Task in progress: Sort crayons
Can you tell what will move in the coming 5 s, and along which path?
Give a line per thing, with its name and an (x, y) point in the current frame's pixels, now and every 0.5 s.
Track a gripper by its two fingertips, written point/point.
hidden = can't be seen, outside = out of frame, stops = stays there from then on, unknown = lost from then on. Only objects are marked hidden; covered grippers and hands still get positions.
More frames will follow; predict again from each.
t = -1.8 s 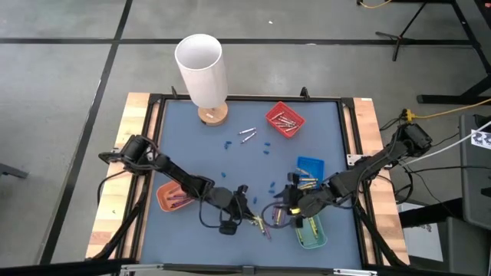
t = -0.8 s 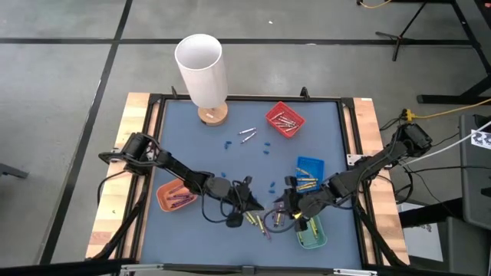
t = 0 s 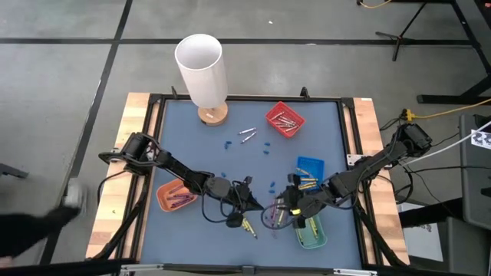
purple crayon: (272, 228) (270, 229) (268, 230) (266, 231) (264, 232) (262, 233) (259, 234) stops
purple crayon: (273, 215) (273, 215) (273, 215) (271, 213) (268, 211) (265, 209) (261, 207) (258, 207) stops
robot's right gripper: (277, 208)/(276, 199) (278, 207)/(276, 198) (281, 203)/(276, 196) (281, 201)/(277, 195) (281, 199)/(279, 196) (280, 199)/(280, 197) (278, 197)/(278, 196) (290, 208)/(290, 206) (309, 219)/(308, 217) (315, 225)/(315, 224) (316, 227)/(316, 225)

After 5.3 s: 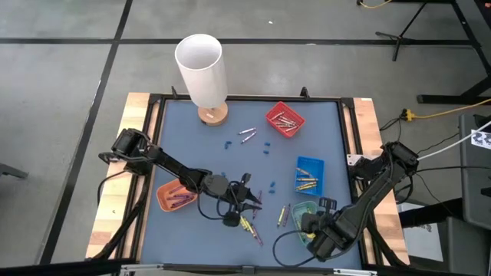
yellow crayon: (245, 222) (245, 222) (245, 222) (245, 222) (245, 222) (244, 222) (244, 222) (244, 220) (248, 218) (261, 213) (274, 214)
purple crayon: (257, 235) (257, 235) (257, 235) (257, 235) (257, 235) (257, 235) (258, 234) (262, 232) (268, 228) stops
robot's left gripper: (263, 206)/(262, 209) (254, 211)/(251, 218) (240, 216)/(237, 222) (240, 215)/(237, 221) (239, 215)/(235, 221) (237, 214)/(234, 220) (236, 216)/(235, 219) (236, 217)/(235, 218) (239, 217)/(238, 218) (255, 213)/(255, 214) (274, 200)/(274, 200)
robot's right gripper: (316, 229)/(317, 223) (315, 230)/(317, 223) (312, 227)/(313, 220) (309, 230)/(311, 223) (309, 231)/(310, 224) (308, 232)/(309, 225) (308, 232)/(309, 225) (308, 232)/(309, 225) (308, 232)/(309, 225) (308, 232)/(310, 224) (307, 224)/(308, 216)

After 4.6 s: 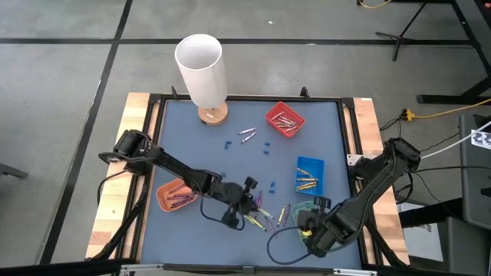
yellow crayon: (263, 212) (277, 214) (291, 216) (305, 218) (308, 221) stops
robot's left gripper: (260, 210)/(259, 210) (277, 201)/(277, 201) (299, 213)/(299, 214) (301, 215)/(300, 218) (301, 214)/(298, 220) (301, 204)/(300, 211) (277, 206)/(275, 213) (246, 212)/(244, 218) (243, 212)/(241, 218) stops
robot's right gripper: (308, 231)/(310, 223) (306, 221)/(307, 213) (302, 209)/(303, 200) (302, 208)/(303, 200) (302, 208)/(303, 200) (302, 208)/(303, 200) (303, 206)/(304, 198) (300, 204)/(300, 196) stops

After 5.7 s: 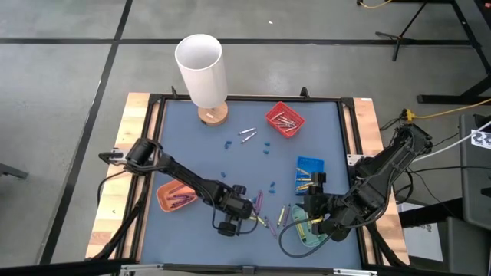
yellow crayon: (252, 219) (264, 214) (274, 203) (285, 192) (286, 192) (286, 192) (286, 192) (286, 192) hidden hidden hidden
robot's left gripper: (242, 214)/(242, 215) (252, 216)/(252, 216) (269, 196)/(269, 196) (281, 192)/(281, 192) (281, 192)/(281, 193) (281, 192)/(281, 193) (281, 192)/(281, 193) (281, 192)/(281, 193) (281, 192)/(281, 193) (281, 193)/(281, 198) (281, 192)/(281, 199)
robot's right gripper: (296, 204)/(296, 195) (293, 207)/(293, 199) (291, 209)/(292, 200) (292, 208)/(292, 200) (292, 208)/(291, 199) (291, 199)/(290, 191) (288, 197)/(287, 190) (288, 197)/(287, 190) (288, 194)/(288, 193) (292, 204)/(291, 202) (310, 221)/(309, 219)

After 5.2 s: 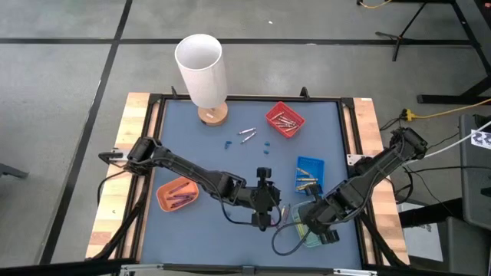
yellow crayon: hidden hidden (263, 219) (263, 219) (263, 219) (263, 219) (263, 219) (263, 219) (265, 219) (270, 218) (284, 220)
robot's left gripper: (281, 192)/(281, 199) (280, 195)/(280, 202) (267, 207)/(265, 213) (264, 213)/(262, 219) (260, 212)/(257, 218) (259, 212)/(257, 218) (259, 210)/(257, 216) (258, 212)/(256, 218) (258, 213)/(257, 217) (264, 216)/(264, 216) (282, 217)/(282, 217)
robot's right gripper: (311, 221)/(310, 218) (310, 219)/(308, 212) (306, 216)/(305, 209) (304, 213)/(303, 206) (303, 214)/(302, 207) (303, 214)/(301, 207) stops

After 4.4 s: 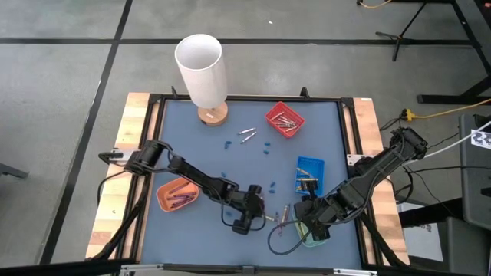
yellow crayon: (268, 218) (281, 219) (297, 221) (299, 224) (301, 228) stops
robot's left gripper: (262, 216)/(262, 216) (278, 218)/(278, 218) (294, 220)/(294, 220) (303, 220)/(303, 221) (304, 217)/(302, 223) (288, 212)/(286, 217) (255, 204)/(253, 210) (231, 191)/(232, 196) (228, 189)/(230, 194) (231, 188)/(232, 193) (232, 189)/(234, 194)
robot's right gripper: (300, 216)/(299, 209) (301, 216)/(300, 209) (309, 211)/(308, 205) (308, 211)/(307, 204) (308, 211)/(307, 204) (302, 201)/(300, 195) (287, 206)/(284, 201) (275, 205)/(271, 200) (268, 198)/(264, 193) stops

